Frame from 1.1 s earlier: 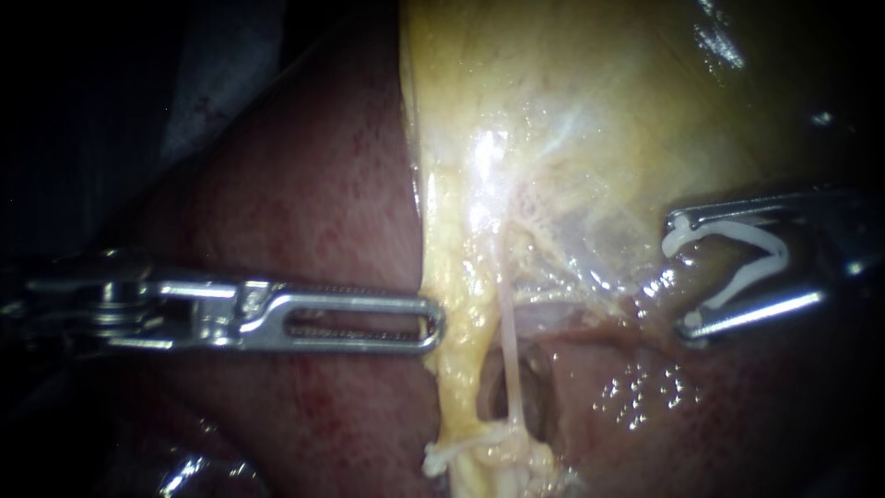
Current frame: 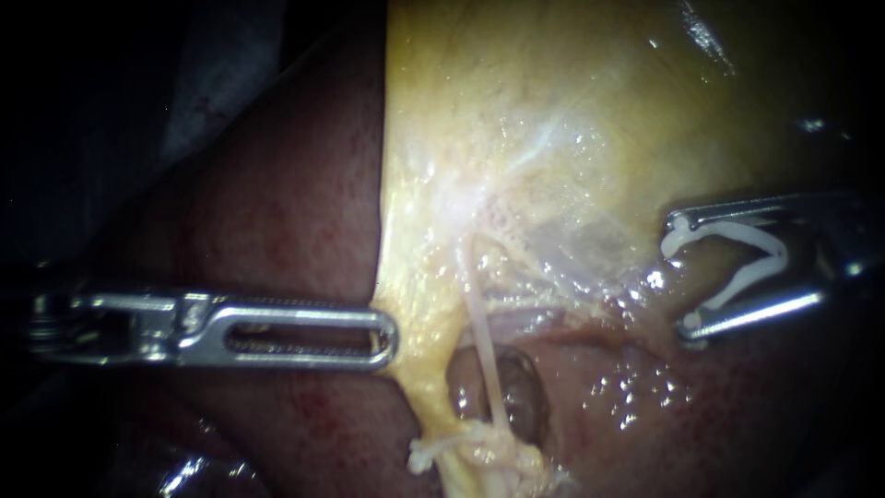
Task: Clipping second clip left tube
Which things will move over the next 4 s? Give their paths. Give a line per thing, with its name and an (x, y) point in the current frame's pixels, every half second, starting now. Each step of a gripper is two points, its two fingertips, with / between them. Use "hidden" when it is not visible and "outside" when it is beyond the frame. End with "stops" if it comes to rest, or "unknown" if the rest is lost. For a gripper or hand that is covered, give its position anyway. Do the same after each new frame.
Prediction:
white surgical clip: (727, 273) (675, 313) (581, 367) (530, 392) (502, 408) (478, 412) (441, 429) (429, 435) (425, 432)
right gripper: (666, 220)/(680, 338) (614, 261)/(625, 380) (525, 319)/(532, 433) (479, 349)/(484, 454) (456, 367)/(456, 466) (447, 367)/(427, 466) (407, 393)/(397, 481) (385, 409)/(387, 486) (379, 423)/(380, 463)

